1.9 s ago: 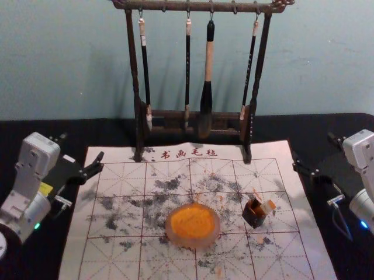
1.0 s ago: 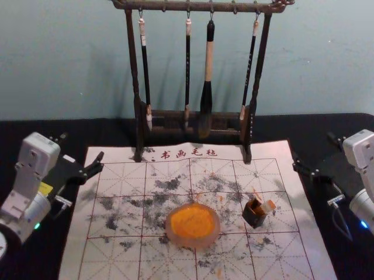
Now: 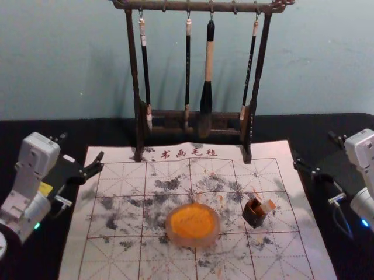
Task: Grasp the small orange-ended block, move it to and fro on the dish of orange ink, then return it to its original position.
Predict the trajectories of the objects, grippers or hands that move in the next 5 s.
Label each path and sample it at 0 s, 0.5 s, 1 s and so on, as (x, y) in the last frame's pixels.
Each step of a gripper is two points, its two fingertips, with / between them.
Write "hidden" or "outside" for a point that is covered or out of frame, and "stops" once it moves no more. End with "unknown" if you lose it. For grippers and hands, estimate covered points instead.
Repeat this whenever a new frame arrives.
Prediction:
robot's right gripper: (295, 150)/(329, 131) (298, 154)/(332, 135) (277, 186)/(308, 163) (256, 207)/(285, 184) (255, 212)/(283, 192) (256, 211)/(283, 192) (257, 213)/(285, 194) (258, 213)/(285, 195) (259, 211)/(283, 195) (265, 207)/(277, 199) (271, 205)/(274, 203)

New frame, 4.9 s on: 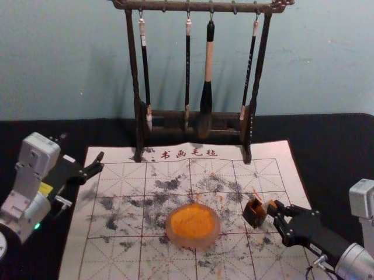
small orange-ended block: (264, 210) (264, 210) (264, 210) (266, 202) (268, 194) (266, 189) (248, 193) (229, 198) (215, 207) (206, 214) (199, 216)
robot's right gripper: (271, 205)/(274, 203) (271, 205)/(274, 203) (271, 205)/(274, 203) (270, 201)/(273, 199) (275, 192)/(278, 190) (278, 181)/(281, 179) (250, 178)/(253, 175) (232, 188)/(234, 184) (218, 201)/(220, 197) (208, 208)/(209, 203) (200, 209)/(202, 204)

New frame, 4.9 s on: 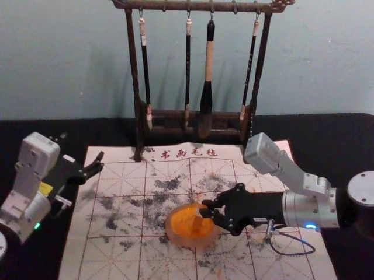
small orange-ended block: (199, 216) (199, 213) (201, 209) (206, 214) (199, 220) (198, 219) (203, 215) (209, 211) (200, 214) (194, 214) (200, 212)
robot's right gripper: (201, 209)/(203, 204) (198, 208)/(199, 204) (203, 200)/(204, 196) (208, 206)/(210, 201) (200, 215)/(202, 211) (193, 210)/(194, 206) (200, 197)/(202, 193) (210, 202)/(211, 198) (203, 213)/(204, 209) (194, 205)/(196, 201) (203, 199)/(204, 195)

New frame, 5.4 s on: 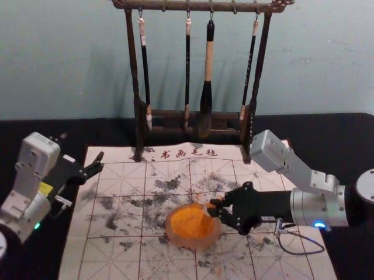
small orange-ended block: (208, 216) (209, 215) (209, 213) (208, 212) (200, 214) (200, 207) (219, 190) (248, 194) (271, 197) (271, 199) (267, 199)
robot's right gripper: (209, 208)/(211, 203) (197, 212)/(198, 207) (202, 200)/(204, 196) (212, 206)/(213, 201) (201, 209)/(202, 204) (202, 200)/(204, 196) (223, 183)/(225, 179) (259, 180)/(261, 176) (277, 191)/(279, 187) (276, 192)/(278, 188) (271, 191)/(274, 188)

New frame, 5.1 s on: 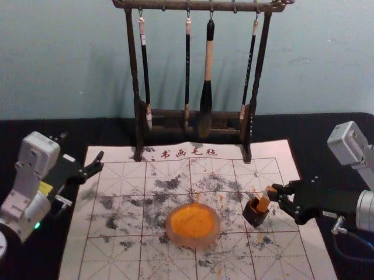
small orange-ended block: (266, 199) (262, 203) (260, 208) stops
robot's right gripper: (270, 192)/(273, 188) (265, 196)/(267, 193) (262, 202)/(264, 198) (262, 202)/(264, 198) (262, 201)/(265, 198) (259, 204)/(265, 195) (254, 211)/(268, 188) (253, 214)/(271, 186) (260, 173)/(285, 147) (297, 162)/(332, 143) (294, 180)/(329, 164)

